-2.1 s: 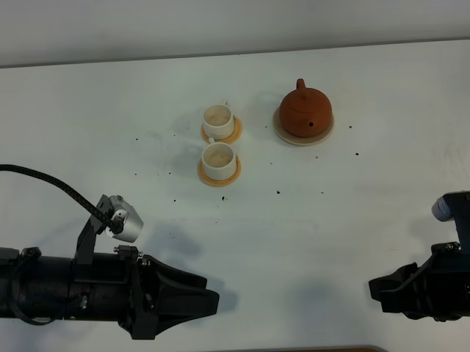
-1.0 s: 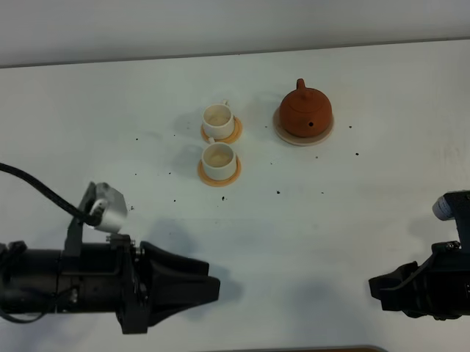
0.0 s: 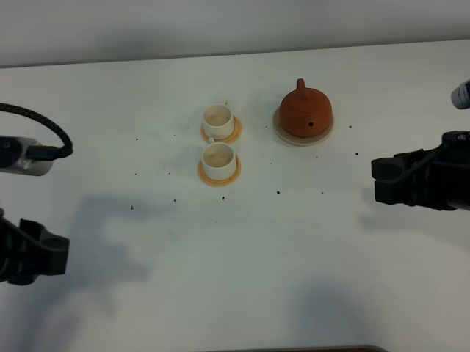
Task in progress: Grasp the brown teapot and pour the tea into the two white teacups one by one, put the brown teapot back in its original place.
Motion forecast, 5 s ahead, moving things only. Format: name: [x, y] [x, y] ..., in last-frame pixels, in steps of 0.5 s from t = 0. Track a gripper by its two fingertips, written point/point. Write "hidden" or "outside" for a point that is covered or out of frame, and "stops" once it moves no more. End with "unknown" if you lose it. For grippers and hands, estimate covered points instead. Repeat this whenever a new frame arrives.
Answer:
right gripper: [376, 193]/[372, 169] [405, 192]/[402, 172] [435, 191]/[431, 176] [446, 199]/[444, 182] [436, 219]/[435, 193] [420, 225]/[422, 194] [379, 170]/[389, 151] [343, 129]/[358, 116] [311, 96]/[328, 87] [285, 69]/[304, 64] [288, 76]/[310, 70]

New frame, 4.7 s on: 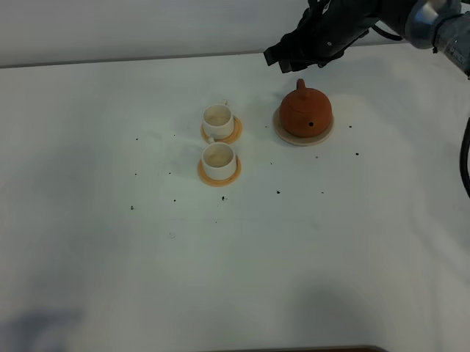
brown teapot: [305, 111] [305, 111] [305, 111] [305, 111] [306, 110] [309, 110] [313, 110] [317, 111] stops
round beige saucer: [303, 123] [303, 123] [303, 123] [303, 123] [304, 122] [307, 120] [311, 121] [314, 121] stops
right gripper: [284, 70]/[304, 65] [290, 80]/[314, 73] [297, 80]/[320, 74] [299, 83]/[323, 77] [302, 87]/[327, 80] [312, 87]/[337, 80] [322, 89]/[346, 81] [331, 90]/[355, 81] [336, 87]/[361, 78] [336, 81]/[361, 73] [345, 92]/[370, 82]

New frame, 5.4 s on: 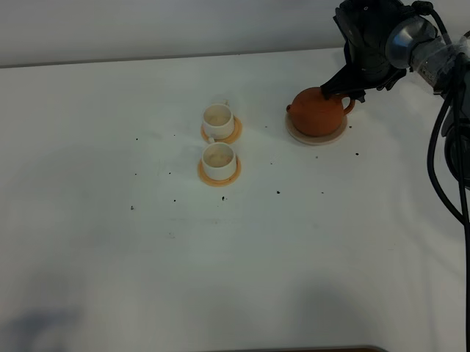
brown teapot: [319, 111] [320, 112] [321, 113] [321, 113] [323, 113] [322, 114] [316, 116] [316, 116] [316, 116] [312, 117] [310, 118]
right gripper: [359, 101]/[384, 90] [358, 102]/[384, 91] [358, 100]/[385, 89] [360, 96]/[386, 84] [357, 100]/[384, 90] [352, 105]/[379, 97] [344, 110]/[370, 105] [347, 113]/[374, 107] [355, 122]/[382, 113] [346, 132]/[373, 124] [343, 132]/[369, 123]

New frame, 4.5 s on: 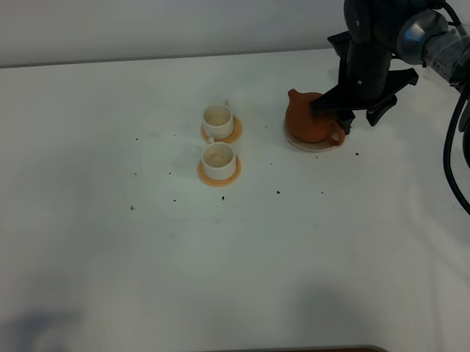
right gripper: [346, 133]/[372, 125] [343, 131]/[369, 123] [339, 127]/[365, 118] [322, 120]/[348, 112] [311, 128]/[334, 120] [317, 139]/[338, 129] [320, 140]/[341, 130] [321, 136]/[341, 127] [322, 136]/[339, 127] [323, 138]/[336, 130] [325, 137]/[335, 131]

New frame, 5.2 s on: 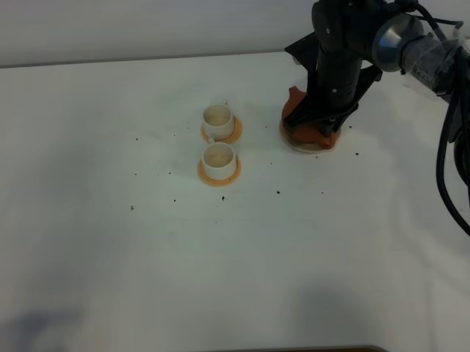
brown teapot: [309, 118] [310, 118] [311, 119] [311, 118] [311, 116] [304, 102] [261, 100] [256, 104] [251, 109] [251, 113] hidden
right gripper: [326, 136]/[334, 131] [327, 138]/[335, 133] [328, 137]/[336, 132] [328, 136]/[336, 131] [328, 132]/[336, 127] [324, 119]/[332, 114] [283, 115]/[292, 110] [276, 117]/[283, 111] [268, 118]/[274, 111] [269, 115]/[274, 109] [269, 106]/[274, 100]

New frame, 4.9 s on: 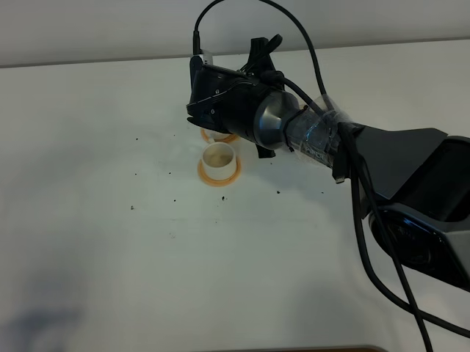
brown teapot: hidden hidden [255, 103] [255, 99] [254, 93] [254, 91] [255, 89] [256, 87] [256, 83] [256, 81] [256, 86]
right gripper: [269, 107]/[274, 100] [270, 101]/[275, 95] [272, 95]/[276, 89] [272, 87]/[276, 81] [272, 78]/[276, 72] [272, 74]/[276, 68] [273, 70]/[277, 64] [274, 66]/[278, 60] [275, 59]/[279, 54] [275, 57]/[280, 51] [274, 64]/[279, 58]

